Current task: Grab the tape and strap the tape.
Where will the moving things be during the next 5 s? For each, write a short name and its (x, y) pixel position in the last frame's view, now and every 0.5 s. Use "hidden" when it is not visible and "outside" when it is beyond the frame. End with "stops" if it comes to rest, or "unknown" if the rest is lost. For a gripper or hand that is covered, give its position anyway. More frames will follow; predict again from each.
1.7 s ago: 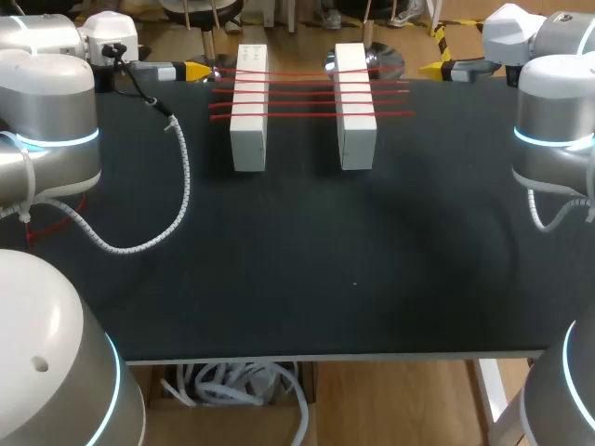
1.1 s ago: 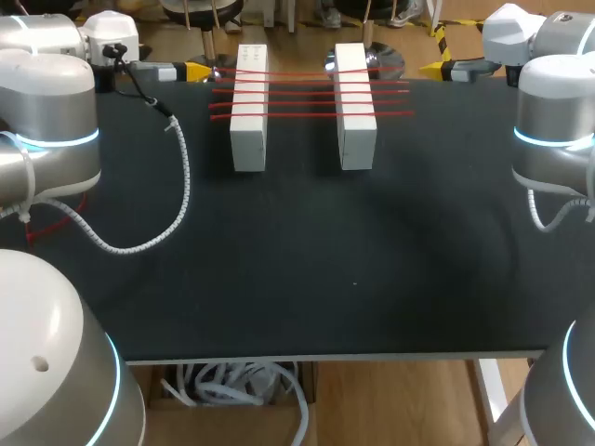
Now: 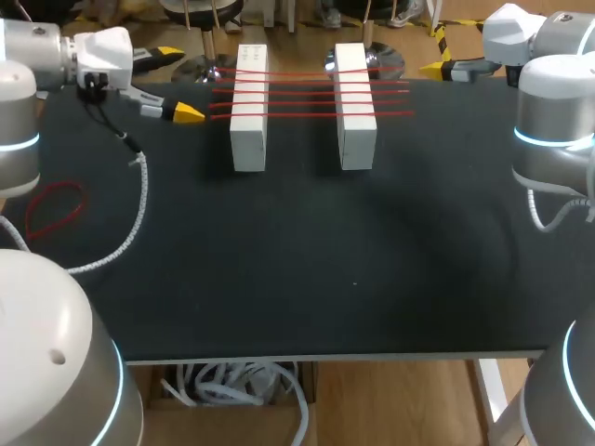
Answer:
robot's left gripper: (192, 82) (203, 77) (216, 87) (224, 99) (223, 110) (215, 117) (208, 116) (203, 114) (207, 113) stops

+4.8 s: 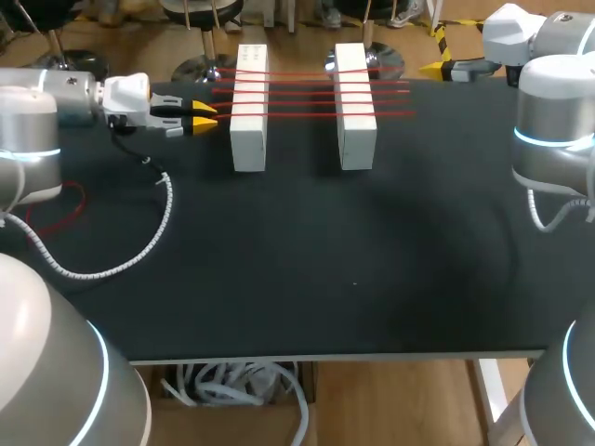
red cable tie: (311, 114) (312, 115) (313, 115) (311, 118) (309, 121) (308, 123) (324, 101) (332, 82) (335, 71) stops
robot's left gripper: (210, 115) (210, 115) (212, 111) (217, 95) (218, 91) (218, 91) (226, 81) (224, 68) (229, 56) stops

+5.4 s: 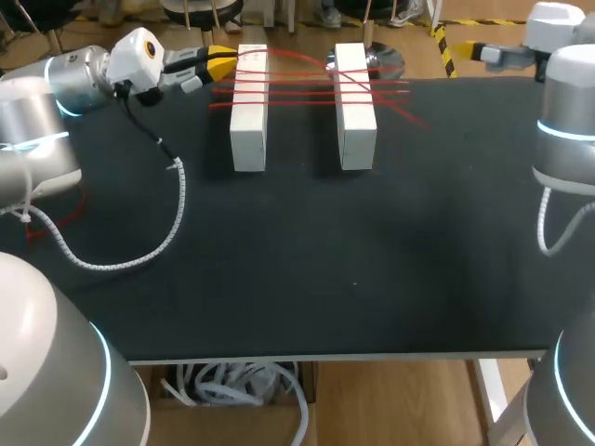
robot's right gripper: (487, 47) (494, 90) (486, 139) (443, 170) (439, 170) (436, 172) (412, 155) (408, 153) (398, 148) (399, 141) (396, 130)

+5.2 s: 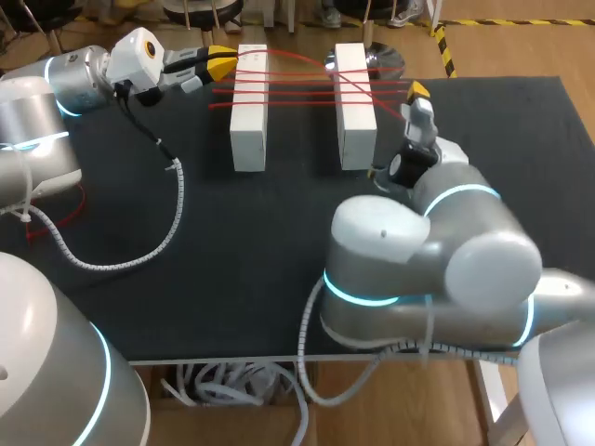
robot's right gripper: (394, 129) (399, 117) (405, 100) (418, 94) (422, 93) (423, 96) (421, 98) (418, 101) (416, 105) (414, 100) (416, 107)

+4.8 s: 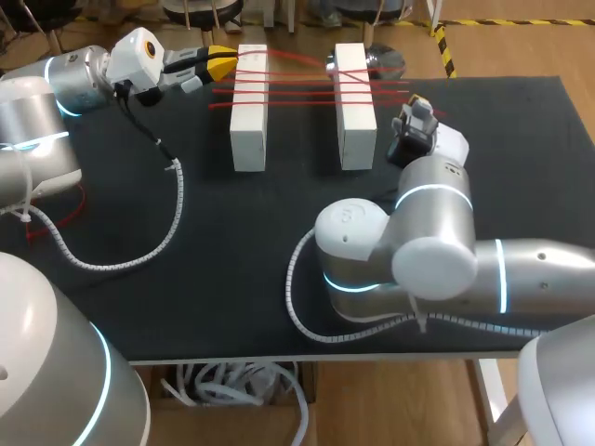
red cable tie: (339, 72) (338, 75) (337, 80) (337, 80) (338, 77) (334, 57) (334, 62) (333, 71) (331, 79) (331, 84) (332, 84)
robot's left gripper: (230, 55) (230, 55) (230, 55) (230, 55) (230, 55) (230, 55) (230, 55) (230, 55) (226, 61) (221, 49) (238, 22)
robot's right gripper: (415, 103) (406, 105) (407, 104) (409, 104) (408, 96) (394, 63) (399, 62) (402, 60) stops

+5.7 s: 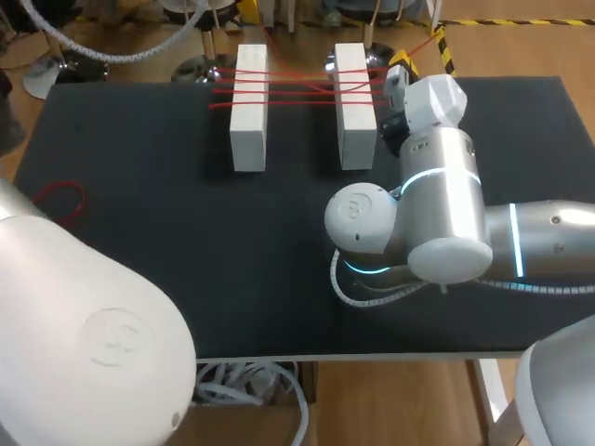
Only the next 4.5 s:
red cable tie: (334, 84) (333, 79) (341, 79) (345, 84) (345, 84) (345, 72) (342, 68) (342, 68) (342, 70) (344, 64)
robot's left gripper: (254, 8) (257, 7) outside (289, 4) stops
robot's right gripper: (404, 59) (404, 59) (404, 59) (404, 59) (404, 59) (410, 26) (407, 16) stops

